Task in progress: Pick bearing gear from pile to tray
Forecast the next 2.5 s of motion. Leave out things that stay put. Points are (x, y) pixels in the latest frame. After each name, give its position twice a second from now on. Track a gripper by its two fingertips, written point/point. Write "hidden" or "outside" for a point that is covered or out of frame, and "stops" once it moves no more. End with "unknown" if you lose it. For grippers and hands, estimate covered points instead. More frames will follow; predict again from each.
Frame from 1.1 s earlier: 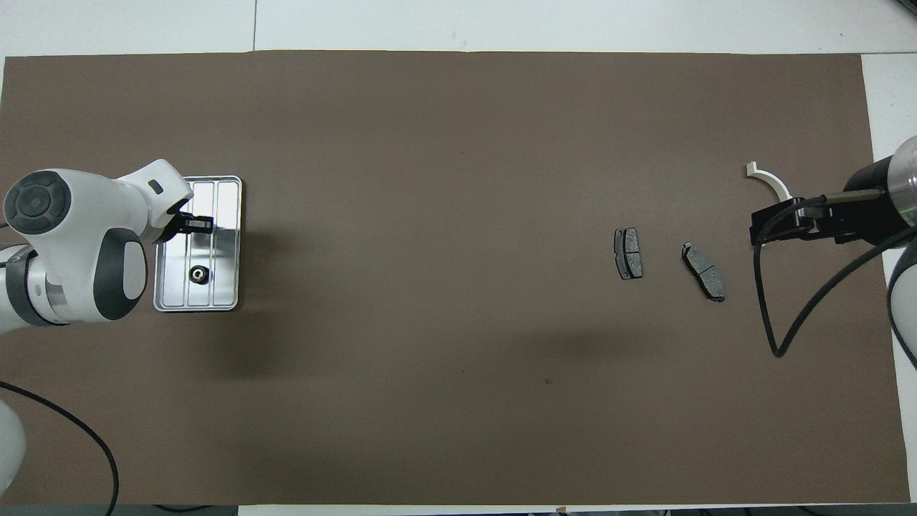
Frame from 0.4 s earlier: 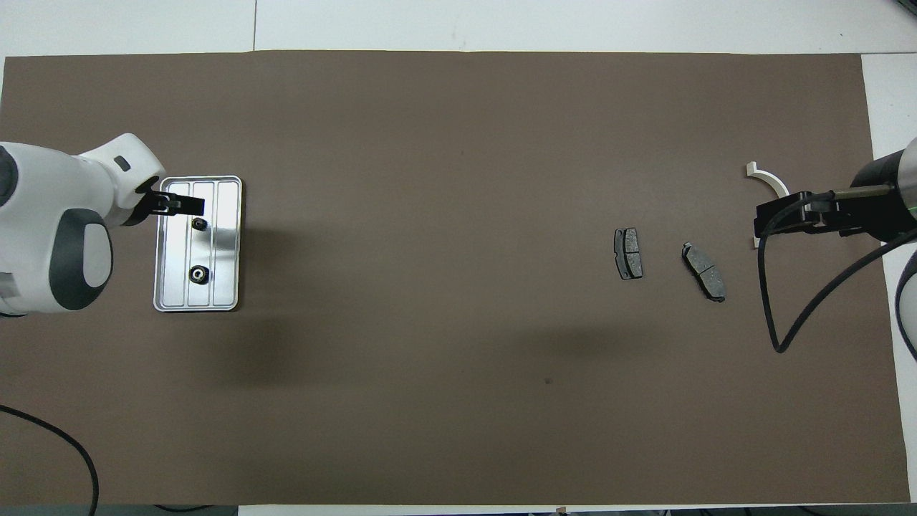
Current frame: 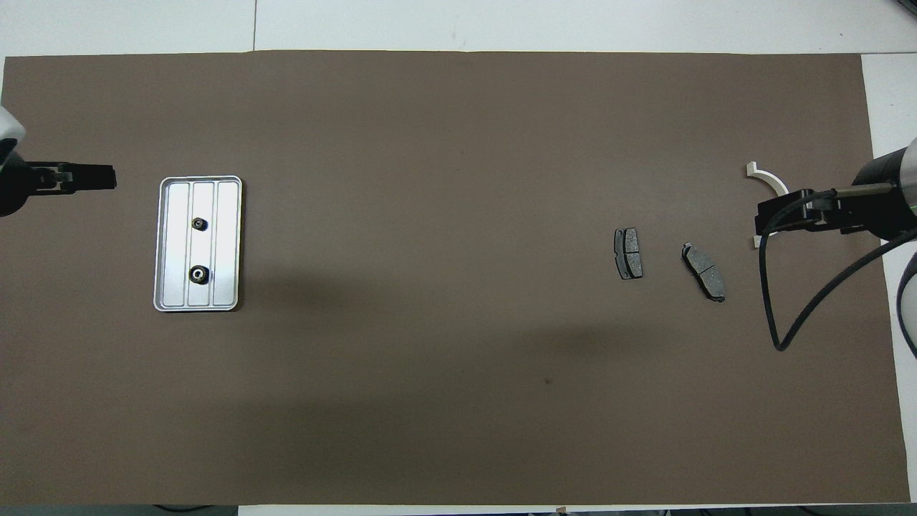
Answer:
robot's left gripper: (103, 178)/(27, 181) (89, 226)/(6, 230) (136, 226)/(56, 225) (124, 236)/(43, 235) (128, 234)/(47, 233) (139, 236)/(58, 234)

